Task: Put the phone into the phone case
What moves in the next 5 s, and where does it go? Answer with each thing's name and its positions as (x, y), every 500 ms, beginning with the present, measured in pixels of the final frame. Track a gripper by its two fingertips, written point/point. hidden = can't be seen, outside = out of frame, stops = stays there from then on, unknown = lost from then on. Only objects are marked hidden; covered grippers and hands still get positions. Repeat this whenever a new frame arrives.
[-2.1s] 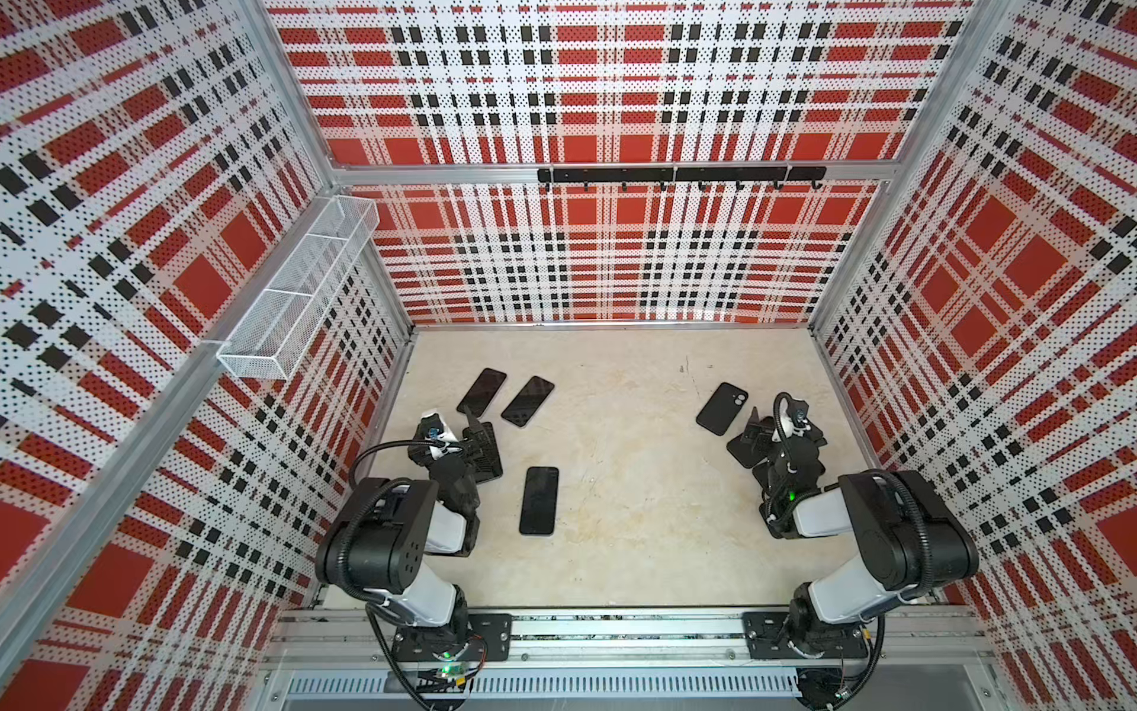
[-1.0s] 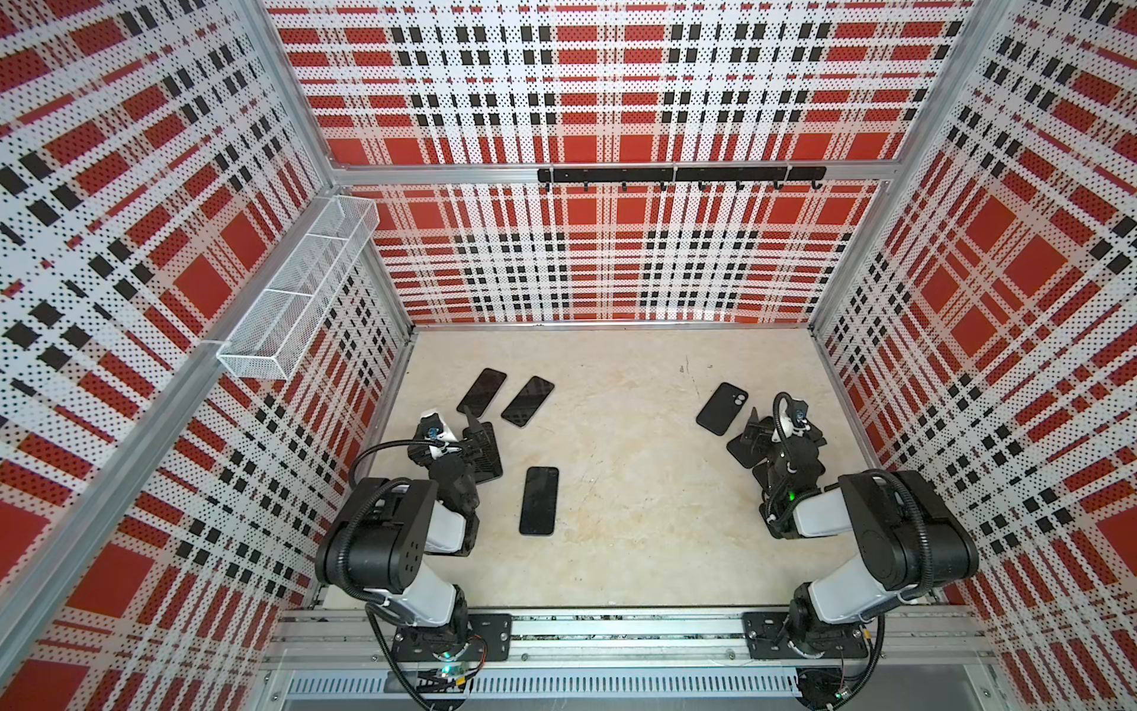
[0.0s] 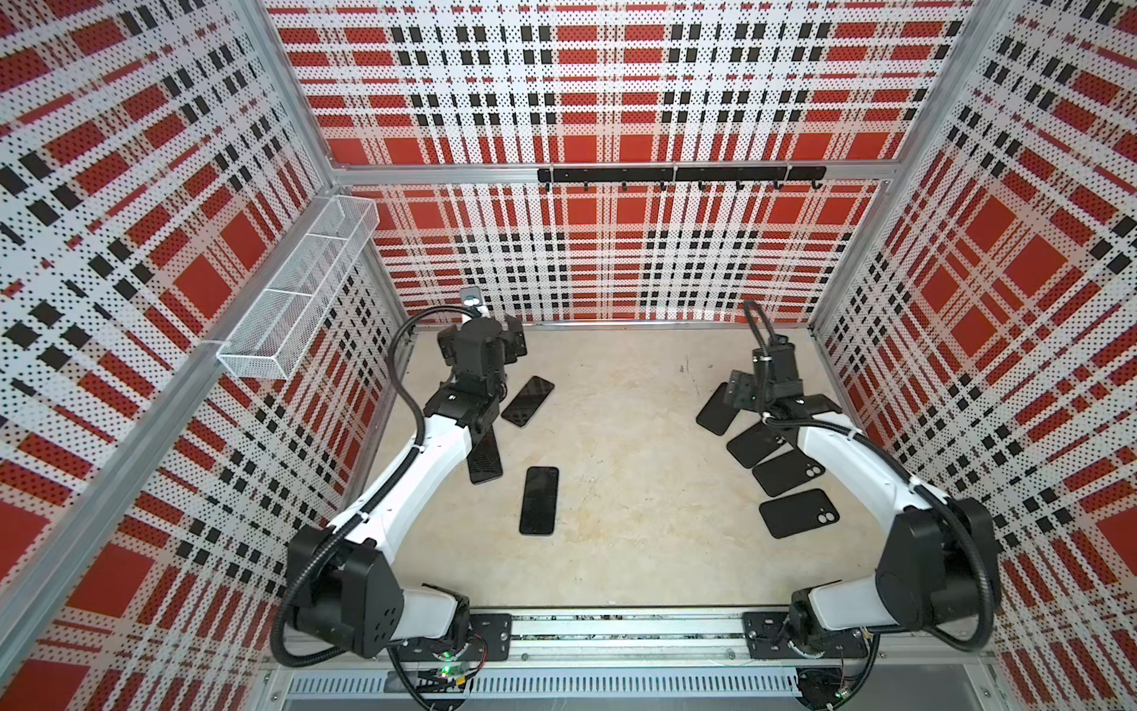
black phone case: (721, 407) (721, 407) (721, 407) (722, 406) (724, 397) (700, 386) (650, 401) (635, 431) (633, 440) stops
robot's left gripper: (457, 328)/(507, 319) (502, 372)/(545, 377) (501, 380)/(543, 384) (503, 380)/(545, 384) (502, 380)/(544, 384) (483, 378)/(526, 379) (469, 378)/(512, 377) (459, 379)/(502, 376) (458, 383)/(501, 382) (452, 386)/(495, 386) (461, 415)/(503, 412)
robot's right gripper: (735, 383)/(776, 392) (710, 400)/(729, 404) (704, 395)/(715, 397) (707, 402)/(716, 404) (713, 403)/(714, 403) (697, 371)/(697, 371) (631, 425)/(631, 425) (637, 449)/(637, 448) (639, 465)/(636, 440) (627, 428)/(644, 391) (666, 395)/(707, 387)

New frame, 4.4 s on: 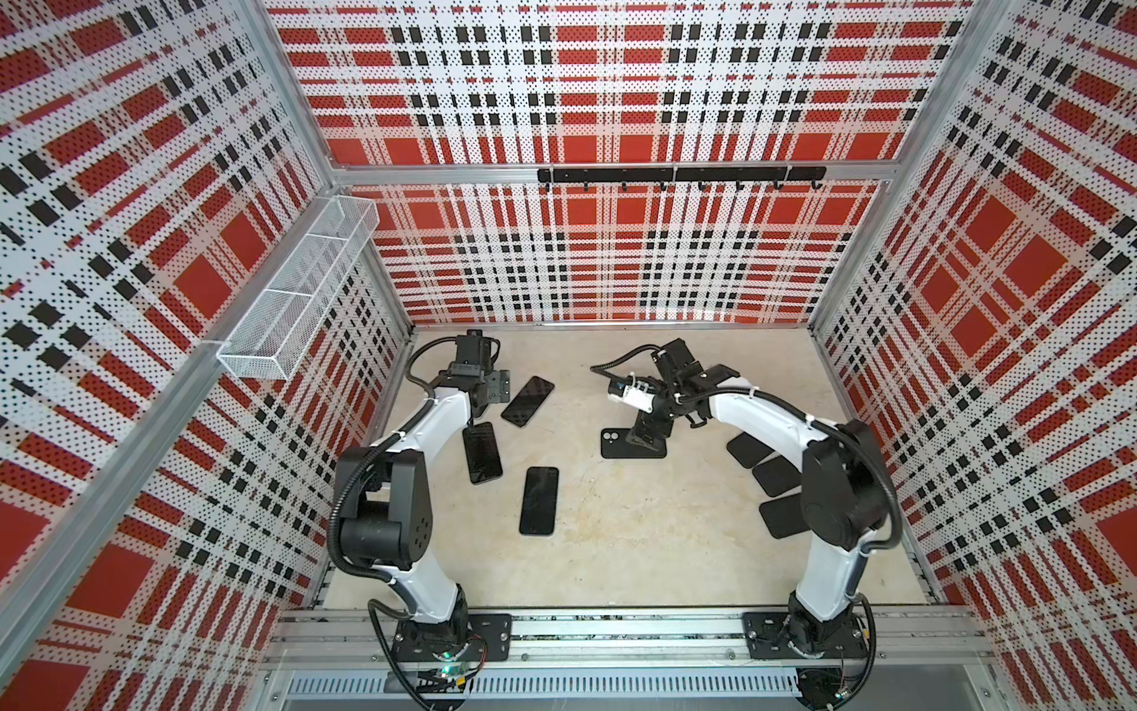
black smartphone: (483, 451) (483, 451) (483, 451) (483, 451) (489, 451) (496, 450) (537, 446) (554, 422) stops
robot's left gripper: (453, 385)/(496, 384) (460, 410)/(502, 407) (458, 441)/(500, 433) (460, 459)/(501, 450) (468, 456)/(498, 448) (482, 451)/(513, 445) (523, 441)/(549, 426) (545, 427)/(559, 402) stops
robot's right gripper: (628, 440)/(639, 402) (663, 390)/(705, 380) (664, 406)/(704, 402) (678, 405)/(719, 401) (752, 346)/(798, 346) (695, 384)/(734, 379) (629, 437)/(658, 423) (601, 436)/(616, 422) (572, 442)/(583, 432) (561, 430)/(567, 425) (562, 431)/(564, 429)

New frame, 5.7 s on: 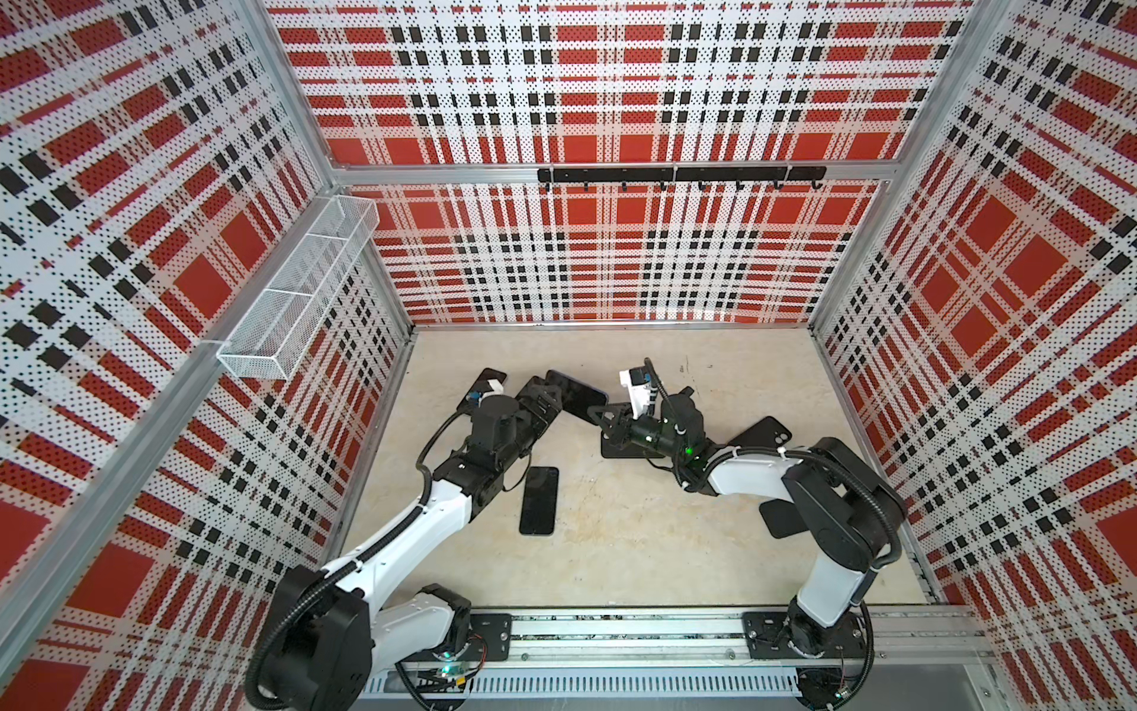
black smartphone: (576, 396) (641, 393) (655, 405) (653, 418) (650, 430) (645, 430) (638, 430) (636, 431) (638, 436) stops
robot's left gripper: (534, 419)/(556, 388) (546, 365)/(580, 355) (577, 405)/(605, 406) (585, 433)/(608, 434) (592, 442)/(611, 440) (594, 446)/(609, 444) (596, 447)/(610, 444) (603, 451)/(613, 448) (607, 453)/(616, 451) stops
robot's right gripper: (590, 409)/(592, 408) (662, 404)/(664, 403) (681, 427)/(683, 428) (673, 428)/(675, 429) (666, 431)/(668, 432) (660, 432)/(662, 434) (649, 434)/(651, 436) (648, 432)/(650, 435) (651, 441)/(658, 446) (649, 437)/(665, 442) (657, 431)/(675, 434)

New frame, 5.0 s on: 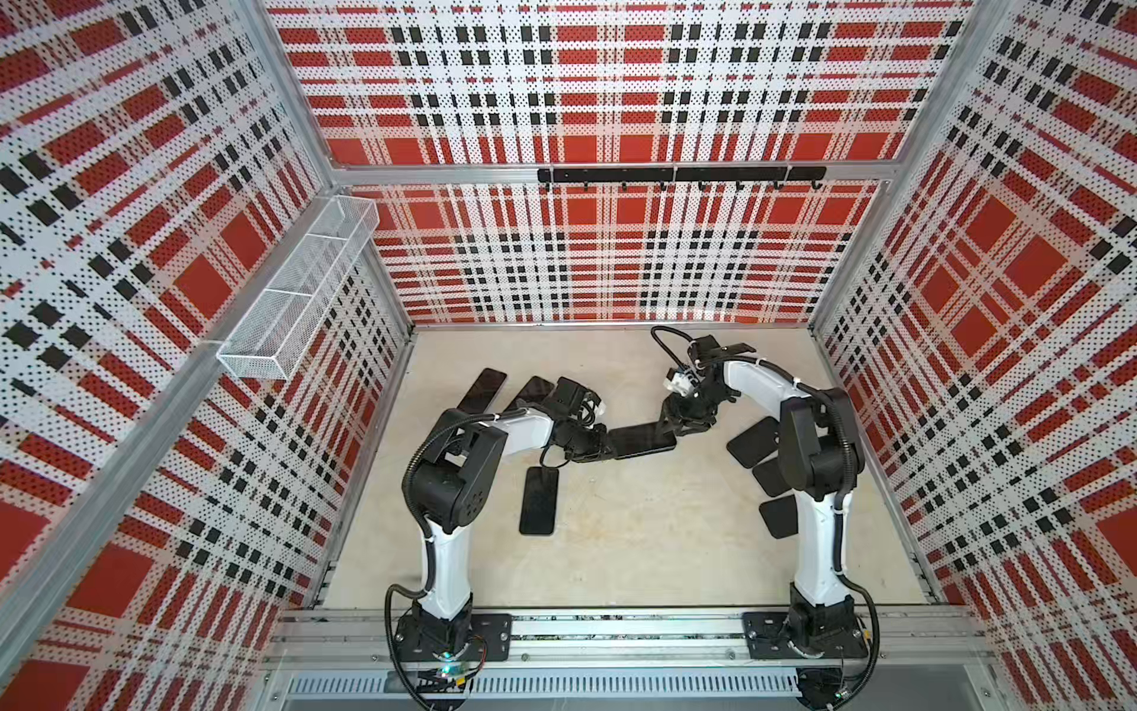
robot's left gripper: (612, 456)/(618, 455) (609, 457)/(620, 455) (609, 457)/(618, 455) (611, 457)/(615, 456) (611, 457)/(615, 456) (611, 457)/(615, 457) (611, 457)/(614, 457) (610, 457)/(613, 456) (604, 455)/(614, 452) (598, 448)/(609, 446) (594, 440)/(604, 438)

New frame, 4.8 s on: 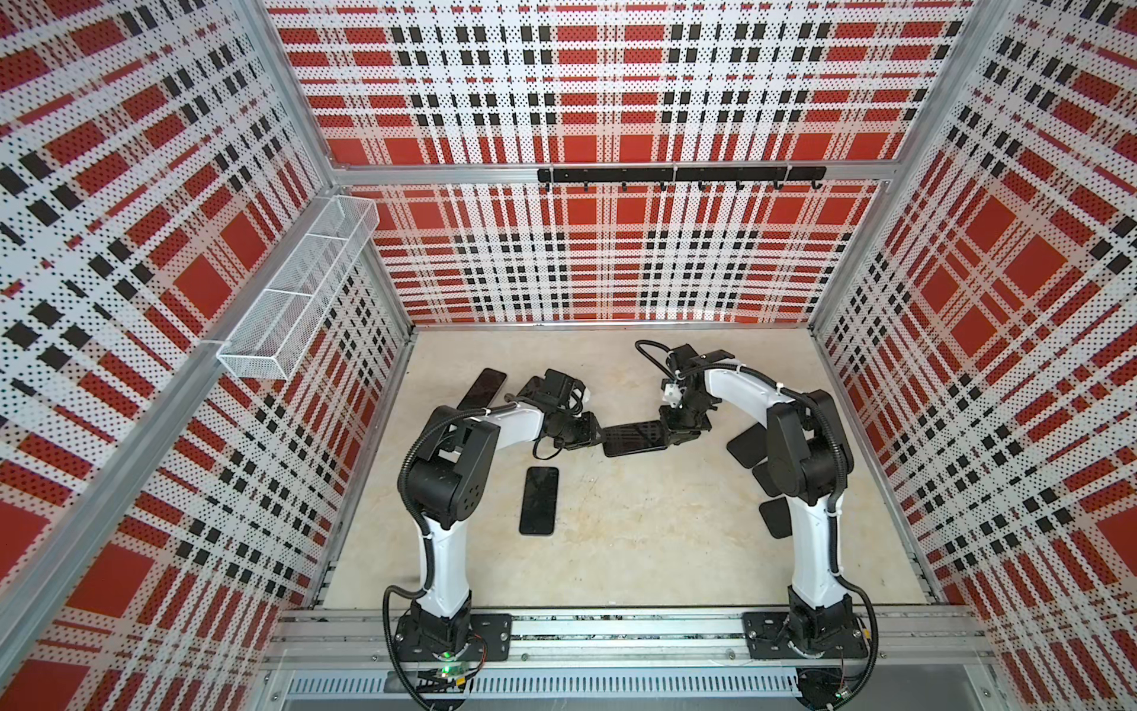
robot's left gripper: (594, 441)/(605, 439) (599, 440)/(606, 438) (602, 440)/(607, 439) (602, 440)/(606, 439) (602, 440)/(606, 439) (603, 439)/(608, 438) (604, 438)/(608, 438) (604, 438)/(608, 437) (601, 437)/(613, 436) (563, 413)/(583, 409) (558, 410)/(578, 407)
robot's right gripper: (667, 443)/(674, 443) (665, 441)/(668, 441) (665, 446)/(666, 447) (664, 449)/(665, 450) (663, 451)/(665, 451) (659, 433)/(672, 432) (659, 430)/(673, 427) (661, 431)/(666, 430) (656, 440)/(670, 437) (647, 459)/(660, 423) (648, 463)/(648, 427)

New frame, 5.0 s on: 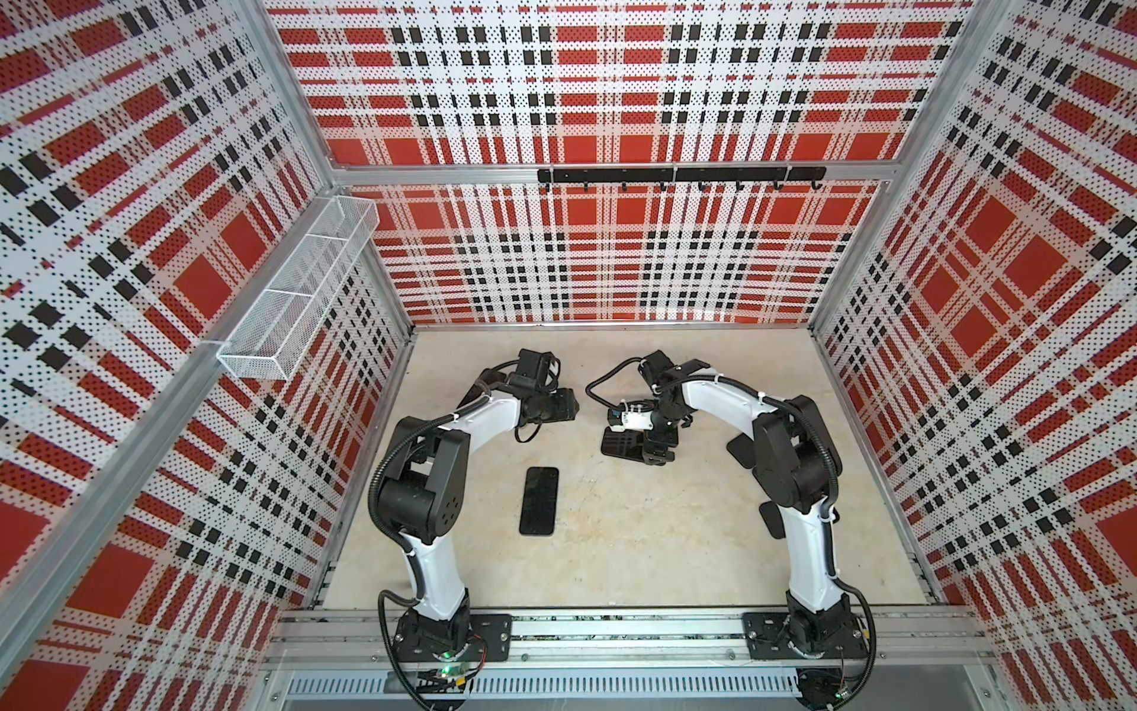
black phone case: (634, 446) (634, 444) (634, 439) (654, 407) (683, 374) stops
black smartphone: (634, 444) (634, 443) (634, 437) (654, 405) (683, 372) stops
black phone case: (759, 443) (759, 443) (759, 443) (759, 443) (759, 443) (759, 443) (759, 443) (759, 443) (759, 443) (758, 430) (757, 414)
robot's left gripper: (558, 410)/(578, 407) (556, 409)/(576, 406) (553, 406)/(573, 403) (553, 402)/(572, 399) (551, 399)/(571, 397) (550, 398)/(570, 395) (549, 399)/(569, 396) (546, 387)/(566, 385) stops
robot's right gripper: (648, 463)/(648, 427) (646, 463)/(647, 428) (644, 456)/(647, 430) (654, 422)/(672, 402) (674, 367)/(702, 366) (673, 381)/(700, 382) (678, 385)/(716, 387) (740, 411)/(764, 418) (734, 433)/(751, 439) (743, 430)/(747, 432) (742, 415)/(743, 415)

